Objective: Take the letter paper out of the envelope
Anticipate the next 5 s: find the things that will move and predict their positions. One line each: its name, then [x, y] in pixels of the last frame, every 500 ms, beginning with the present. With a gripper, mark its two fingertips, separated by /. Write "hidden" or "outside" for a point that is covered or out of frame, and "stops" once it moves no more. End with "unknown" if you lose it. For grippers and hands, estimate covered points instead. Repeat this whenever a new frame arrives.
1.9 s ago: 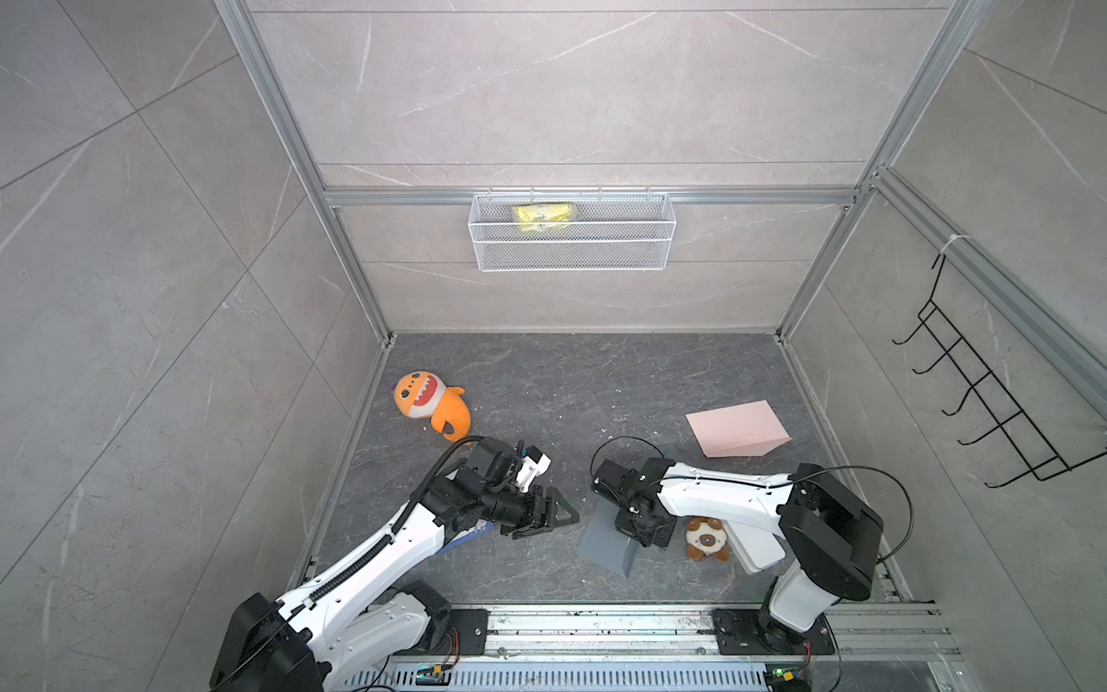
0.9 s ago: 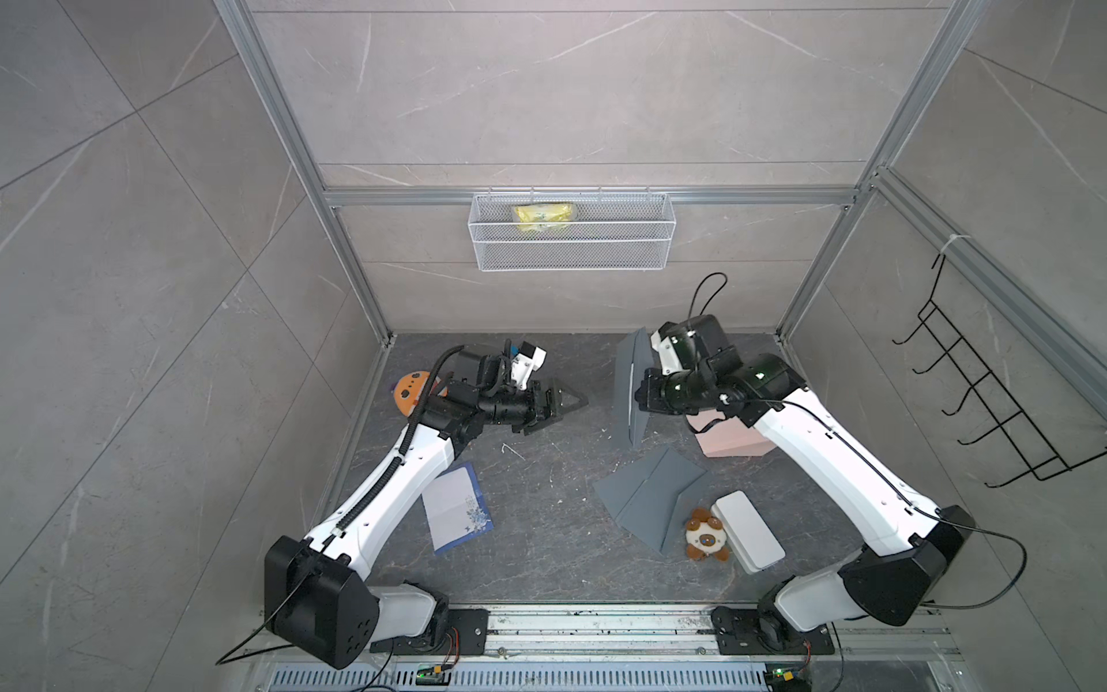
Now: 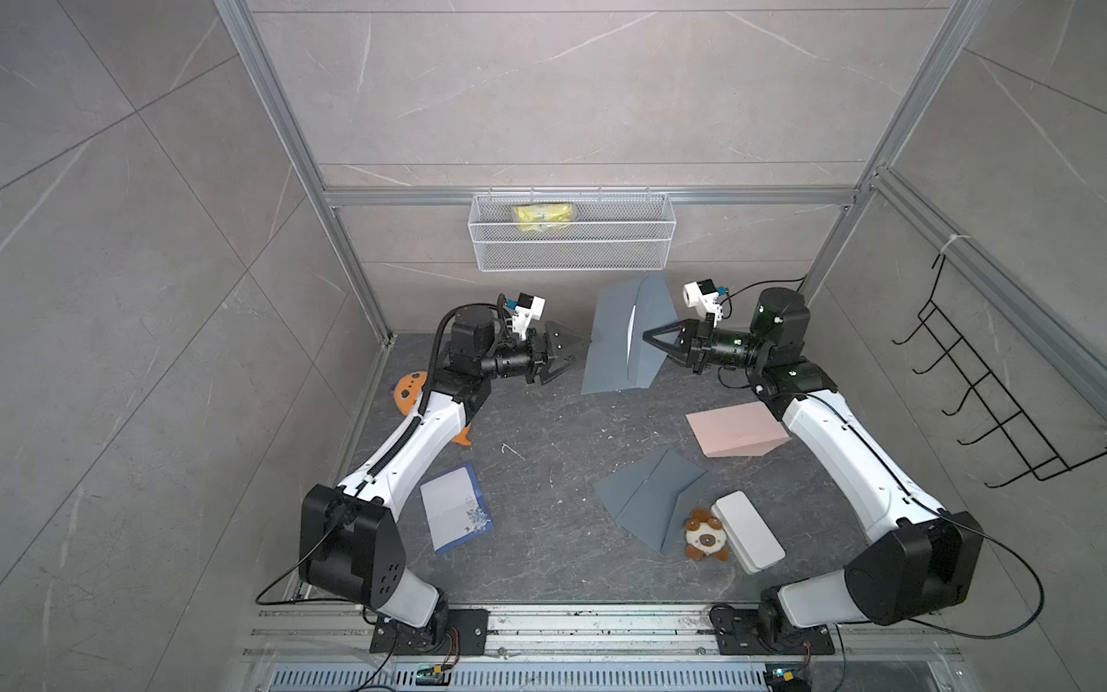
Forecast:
grey envelope: [628, 334] [619, 324] [615, 322] [612, 320] [610, 318] [609, 315] [613, 318] [618, 321] [625, 327] [637, 347] [626, 355]
white letter paper with blue border: [616, 334] [607, 324] [604, 322] [602, 320] [601, 318] [600, 315] [603, 318] [607, 321] [614, 328] [630, 349] [621, 357]
robot's left gripper: [578, 359]/[590, 340] [588, 343]/[594, 324] [593, 327]/[594, 318] [595, 323]/[595, 318] [595, 317]/[595, 316] [599, 315]/[600, 313] [599, 314]/[599, 313] [598, 317]/[598, 316] [578, 349]/[591, 329] [586, 331]/[598, 320] [615, 333]/[621, 328]
robot's right gripper: [643, 336]/[643, 337] [638, 326]/[638, 327] [637, 325]/[636, 326] [632, 328]/[632, 329] [634, 327]/[631, 337] [621, 340]/[620, 350] [615, 339]/[613, 348] [614, 338]/[614, 339] [634, 351]/[635, 352] [649, 379]/[650, 379] [631, 382]/[632, 381]

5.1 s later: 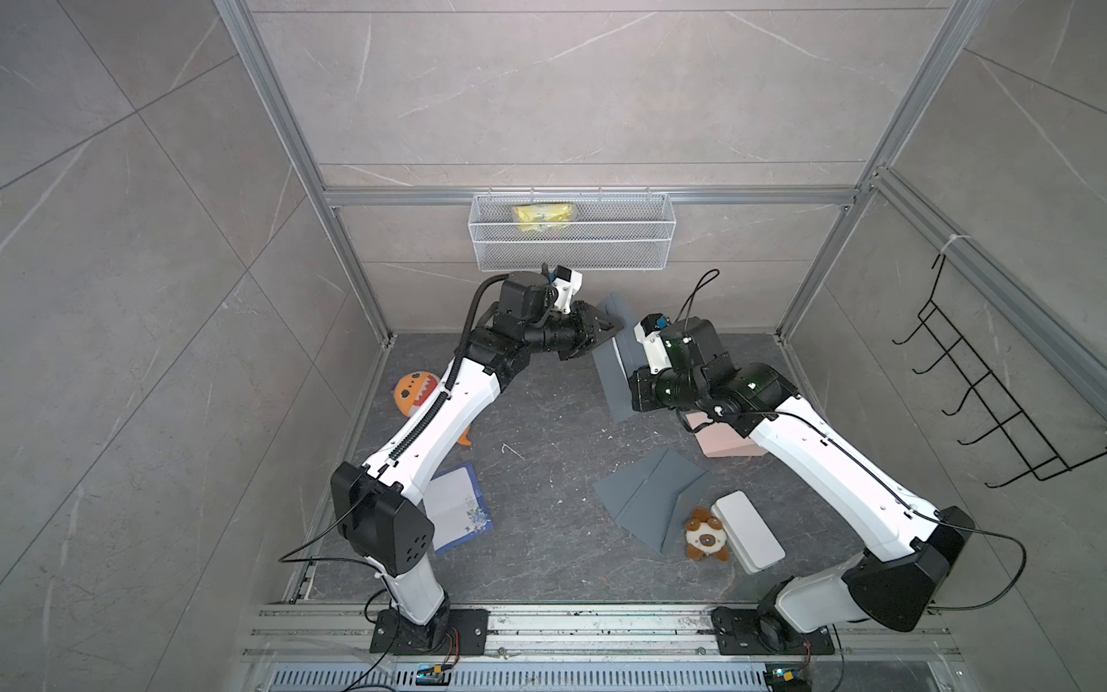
grey envelope: [623, 356] [618, 360] [614, 363] [614, 363] [613, 362] [610, 366] [604, 371] [599, 372] [600, 372] [611, 370] [622, 368]
white letter paper with blue border: [617, 358] [613, 361] [609, 363] [609, 363] [610, 362] [609, 365] hidden hidden [598, 365] [596, 359] [593, 353]
robot's left gripper: [615, 330]/[622, 324] [614, 331]/[618, 328] [609, 336]/[614, 334] [605, 340]/[610, 338] [595, 341]/[603, 338] [586, 347]/[599, 343] [583, 355]/[595, 351] [588, 355]/[589, 355] [586, 352]/[588, 352] [586, 345]/[587, 344] [576, 326]/[578, 326]

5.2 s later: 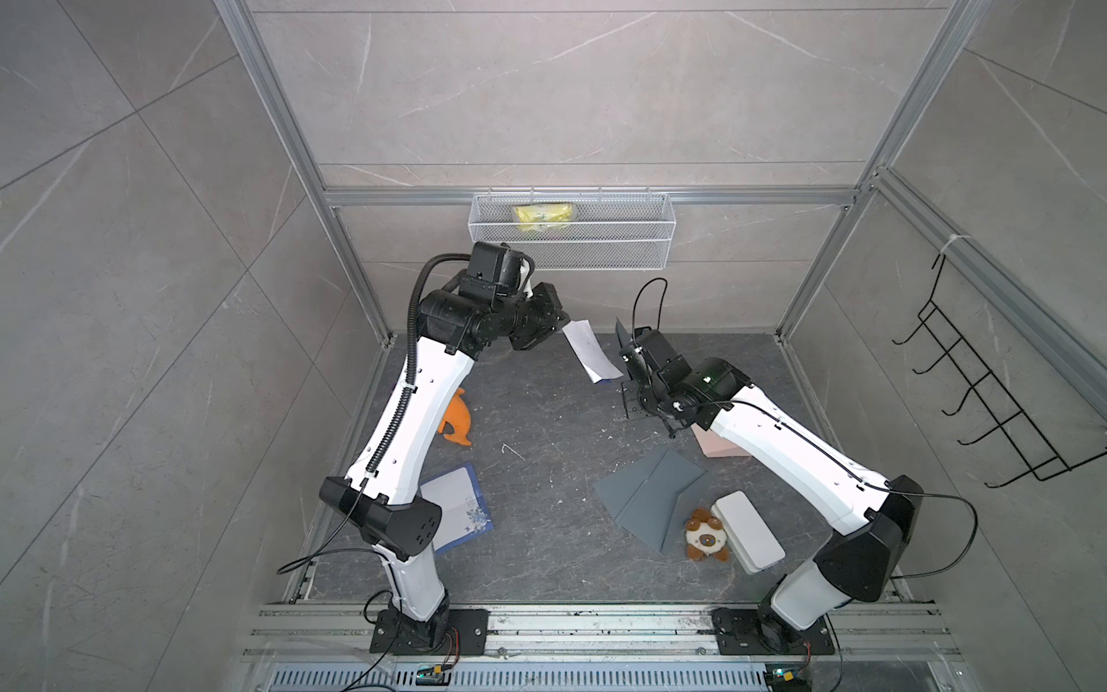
grey envelope: [626, 367] [695, 358] [702, 366] stops
white letter paper with blue border: [592, 351] [583, 375] [580, 409] [580, 411] [582, 410] [584, 408] [593, 393] [605, 370] [613, 363] stops
robot's left gripper: [566, 319]/[568, 318] [559, 346]/[561, 345] [557, 384]/[558, 383] [556, 380]/[557, 379] [557, 383]/[558, 382] [560, 380]/[561, 379] [568, 369]/[569, 368] [584, 342]/[585, 341] [591, 338]/[592, 337] stops
robot's right gripper: [641, 393]/[642, 393] [691, 372]/[693, 374] [703, 372]/[703, 373] [697, 386]/[697, 387] [695, 391]/[694, 400] [695, 377]/[693, 397] [704, 337]/[706, 361] [671, 338]/[678, 362] [647, 363]/[650, 386] [637, 364]/[639, 385] [632, 362]/[632, 381]

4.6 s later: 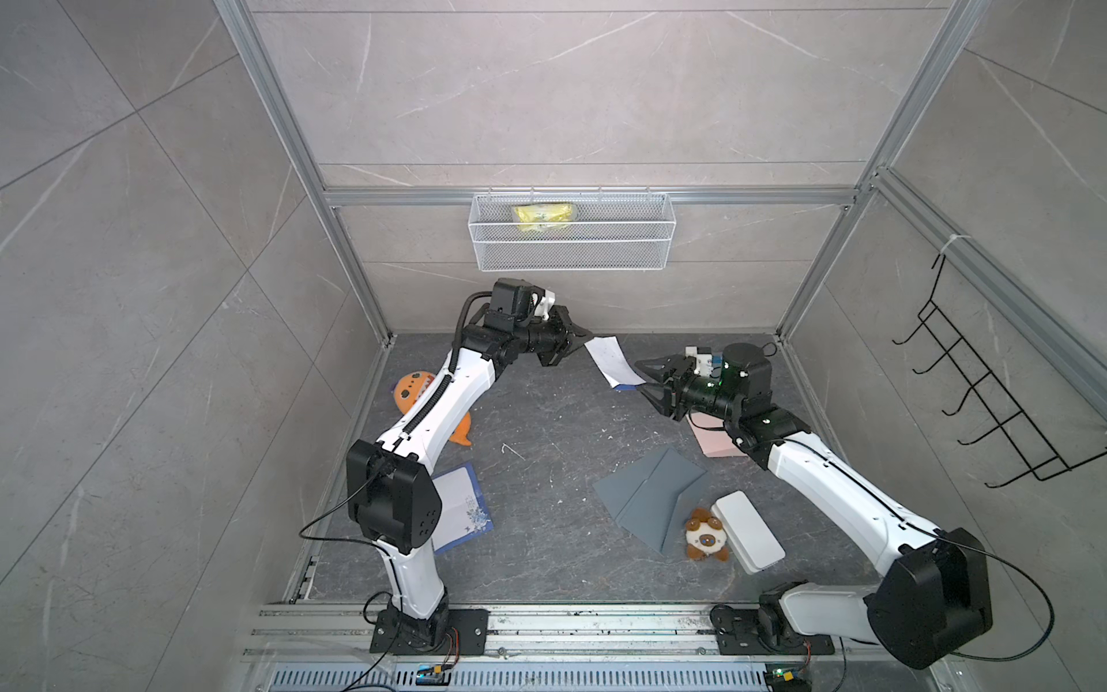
white letter paper with blue border: [614, 362] [615, 363] [617, 365] [619, 366] [619, 371] [626, 340] [621, 336] [609, 355] [599, 365] stops
robot's left gripper: [592, 337]/[593, 336] [592, 337]/[593, 336] [594, 347]/[595, 346] [600, 344]/[601, 343] [594, 354]/[606, 337] [561, 334]/[581, 320] [571, 331]/[588, 331] [578, 351]/[590, 352] [588, 365]/[596, 366] [589, 368]/[591, 368] [583, 363]/[584, 363]
robot's right gripper: [635, 363]/[636, 384] [632, 358]/[632, 378] [625, 355]/[623, 373] [616, 362]/[615, 376] [618, 371]/[618, 373] [625, 336]/[625, 337] [627, 354]/[628, 354] [611, 362]/[612, 363] [602, 358]/[602, 359] [601, 356]/[601, 357] [603, 353]/[611, 357]

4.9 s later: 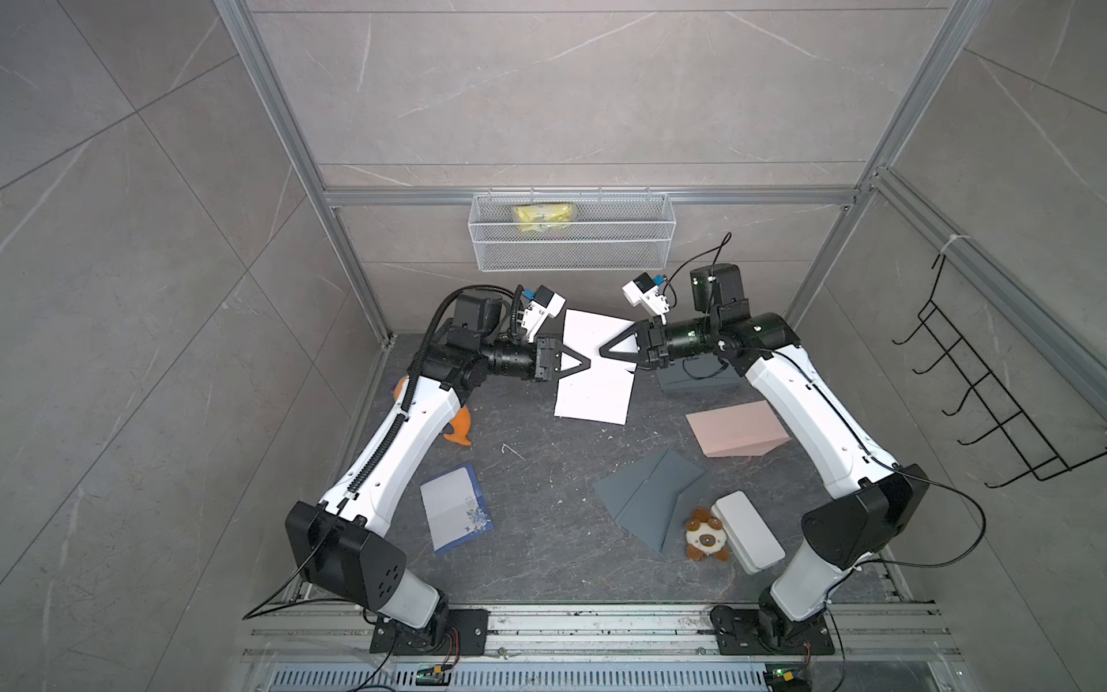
white letter paper with blue border: [595, 367] hidden hidden hidden hidden [512, 436] stops
robot's left gripper: [588, 364]/[588, 364] [543, 368]/[544, 368] [510, 407]/[511, 408] [508, 423]/[509, 423] [515, 436]/[516, 437] [506, 434]/[516, 439] [508, 433]/[528, 439] [510, 435]/[538, 439] [521, 423]/[554, 423] [577, 421]/[605, 413] [581, 467]/[606, 457]
robot's right gripper: [600, 353]/[603, 357] [655, 351]/[676, 354] [647, 376]/[668, 379] [644, 383]/[664, 386] [643, 384]/[662, 387] [642, 386]/[661, 389] [640, 387]/[660, 390] [639, 391]/[658, 395] [652, 406]/[673, 411] [676, 471]/[701, 475] [674, 494]/[699, 499]

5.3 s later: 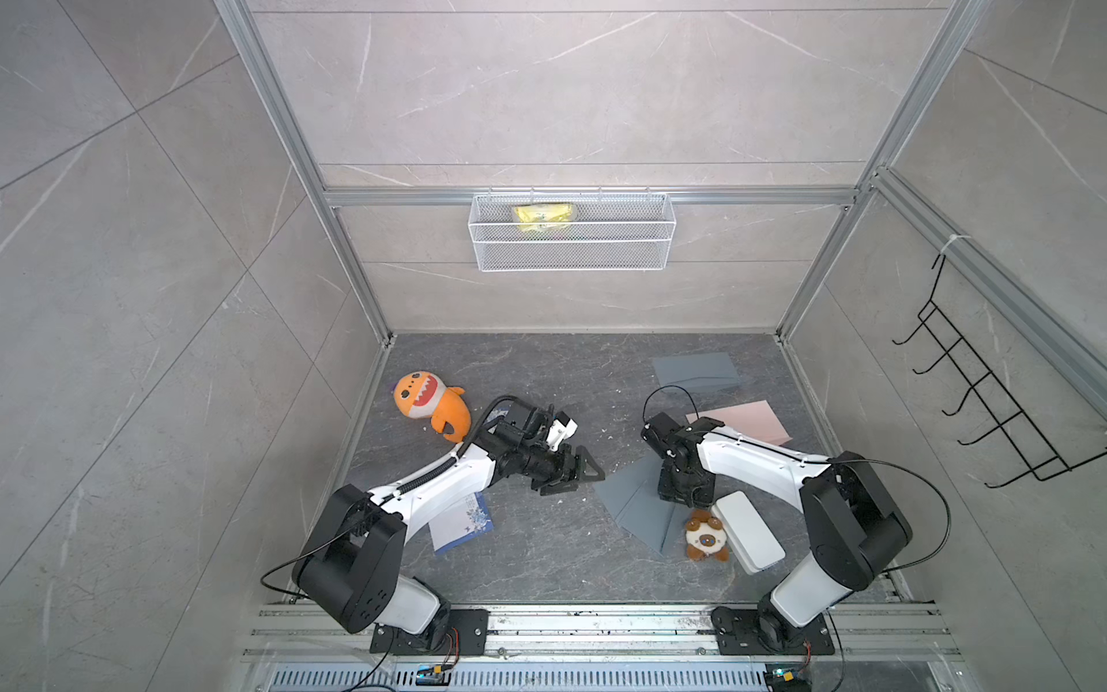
grey envelope with white paper showing: [661, 498] [661, 498] [660, 496] [658, 470] [647, 412] [608, 381] [588, 382] [580, 378] [578, 370] [579, 352] [579, 341]
robot's left gripper: [578, 487]/[604, 478] [579, 501]/[606, 494] [579, 502]/[606, 495] [585, 488]/[614, 481] [585, 426]/[612, 415] [562, 395]/[583, 380] [556, 384]/[571, 370] [562, 374]/[565, 369] [562, 360]/[563, 359] [563, 342]/[563, 341] [569, 327]/[569, 326]
robot's right gripper: [673, 499]/[696, 504] [676, 507]/[694, 511] [684, 507]/[686, 507] [680, 472]/[682, 472] [670, 402]/[671, 402] [627, 373]/[628, 373] [610, 371]/[610, 371] [604, 368]/[604, 369] [606, 361]/[606, 366] [608, 365]/[608, 372] [599, 364]/[598, 372]

